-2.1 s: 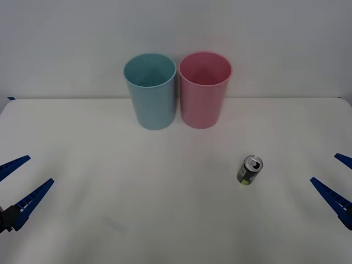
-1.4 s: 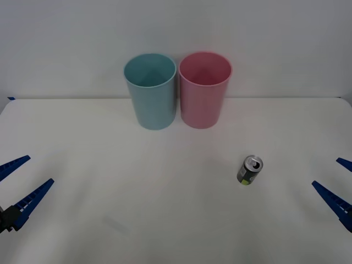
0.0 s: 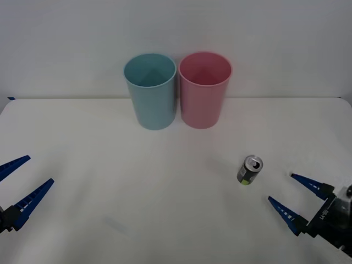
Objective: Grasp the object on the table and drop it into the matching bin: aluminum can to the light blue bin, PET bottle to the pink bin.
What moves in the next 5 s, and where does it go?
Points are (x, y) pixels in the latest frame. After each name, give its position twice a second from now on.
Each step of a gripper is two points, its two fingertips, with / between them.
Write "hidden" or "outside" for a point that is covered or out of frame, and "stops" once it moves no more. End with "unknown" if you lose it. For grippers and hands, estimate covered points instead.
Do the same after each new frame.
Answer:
black and green aluminum can: (250, 170) (250, 170) (250, 170) (250, 170) (250, 170) (246, 171) (248, 168) (257, 159) (263, 142) (263, 113) (244, 78)
robot's right gripper: (272, 198)/(292, 177) (254, 190)/(276, 171) (240, 183)/(263, 165) (230, 177)/(253, 160) (228, 174)/(249, 159) (236, 166)/(239, 164) (240, 162)/(242, 161) (248, 153)/(249, 151) (253, 134)/(255, 133) (253, 104)/(254, 103) (231, 69)/(233, 68)

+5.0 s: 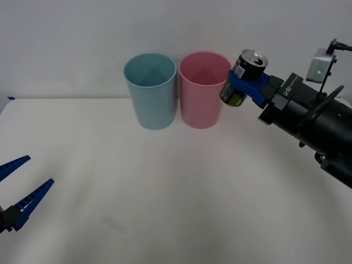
black and green aluminum can: (244, 78) (212, 53) (182, 36) (155, 34) (148, 47) (150, 65) hidden hidden hidden hidden hidden
robot's right gripper: (231, 69)/(233, 68) (199, 45)/(201, 44) (168, 31)/(170, 30) (145, 28)/(147, 27) (136, 27)/(142, 25) (121, 32)/(152, 21) (135, 42)/(164, 27) (174, 87)/(196, 64) (228, 124)/(244, 95) (274, 150)/(292, 119) (310, 167)/(330, 139)

